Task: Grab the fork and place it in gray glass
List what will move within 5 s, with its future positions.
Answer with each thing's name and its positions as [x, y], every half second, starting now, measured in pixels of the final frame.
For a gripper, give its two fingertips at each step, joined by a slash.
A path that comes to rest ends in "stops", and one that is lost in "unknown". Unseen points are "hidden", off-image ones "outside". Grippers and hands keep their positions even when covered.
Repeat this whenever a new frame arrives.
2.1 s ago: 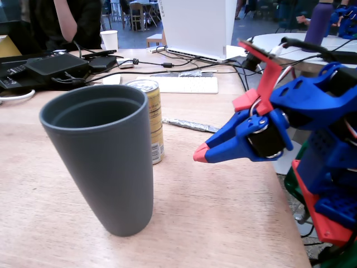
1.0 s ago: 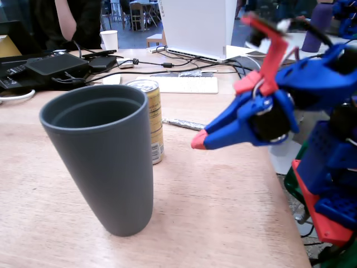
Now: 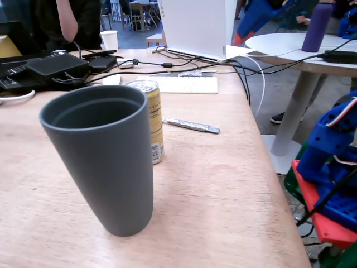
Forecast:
gripper: [231, 48]/[231, 48] [186, 76]/[186, 76] [185, 86]/[185, 86] [190, 85]/[190, 85] [182, 106]/[183, 104] [184, 109]/[188, 105] [179, 108]/[188, 99] [197, 117]/[204, 109] [185, 123]/[191, 113] [187, 122]/[193, 113] [186, 123]/[187, 121]

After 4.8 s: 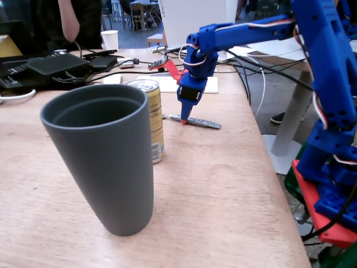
fork with foil-wrapped handle: [181, 119] [181, 119] [197, 69] [111, 18] [73, 4] [47, 4] [37, 24] [50, 48] [73, 80] [111, 129] [115, 159]
gripper: [186, 123]/[188, 121] [185, 122]/[186, 120] [203, 73]/[205, 71] [122, 20]/[123, 16] outside outside [35, 29]/[38, 26] [43, 60]/[46, 56] [77, 94]/[79, 89] [74, 70]/[80, 57] [71, 11]/[77, 4]

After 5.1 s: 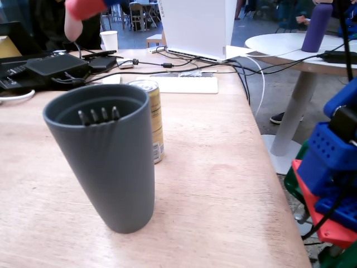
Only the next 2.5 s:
gripper: [100, 17]/[106, 12] [171, 54]/[175, 50] [197, 107]/[198, 100] [210, 163]/[211, 154] [198, 155]/[198, 155] [198, 153]/[198, 153]

